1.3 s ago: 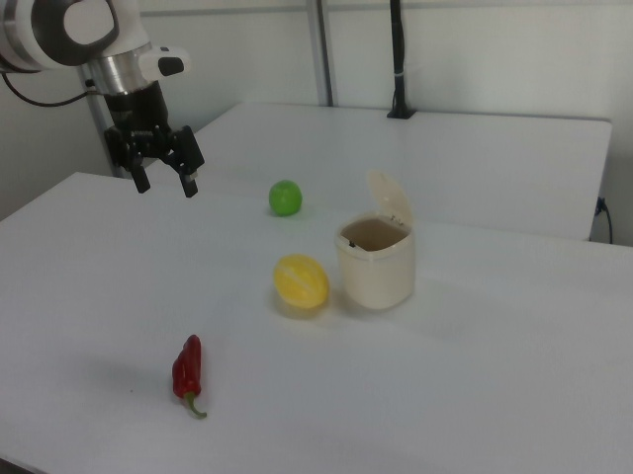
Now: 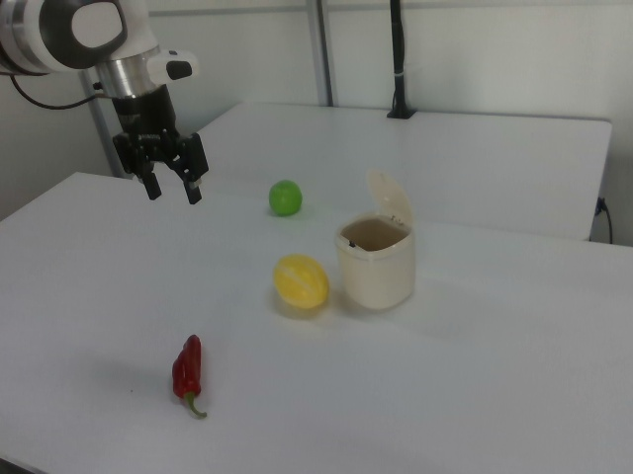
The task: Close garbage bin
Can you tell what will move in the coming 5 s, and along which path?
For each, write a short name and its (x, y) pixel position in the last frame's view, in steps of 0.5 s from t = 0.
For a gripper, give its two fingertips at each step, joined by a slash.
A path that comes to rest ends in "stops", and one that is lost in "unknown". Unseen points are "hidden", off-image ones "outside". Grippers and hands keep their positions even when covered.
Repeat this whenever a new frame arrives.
cream garbage bin lid: (390, 198) (390, 198) (390, 198) (390, 198) (390, 198) (390, 198) (390, 198) (390, 198) (386, 199) (382, 201) (378, 206)
gripper: (197, 201)/(159, 198) (182, 209)/(180, 208) (183, 211)/(183, 211) (223, 202)/(223, 202) (283, 185)/(283, 185) (329, 161)/(328, 161) (368, 144)/(368, 144) (401, 157)/(401, 157) (405, 164)/(405, 164) (398, 184)/(397, 184) (382, 202)/(381, 202)

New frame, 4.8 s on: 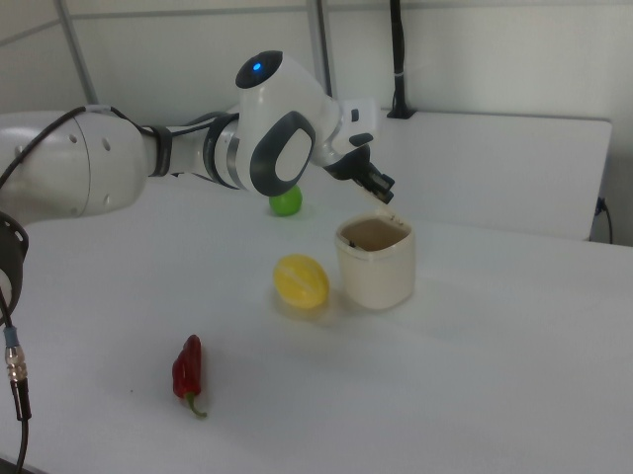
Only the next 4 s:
cream garbage bin lid: (379, 202) (377, 213) (375, 223) (374, 229) stops
gripper: (389, 198)/(389, 198) (369, 218)/(369, 217) (365, 227)/(365, 227) (366, 237)/(365, 237) (365, 238)/(365, 238) (366, 238)/(365, 237) (344, 223)/(344, 223) (262, 206)/(261, 206) (182, 204)/(181, 204)

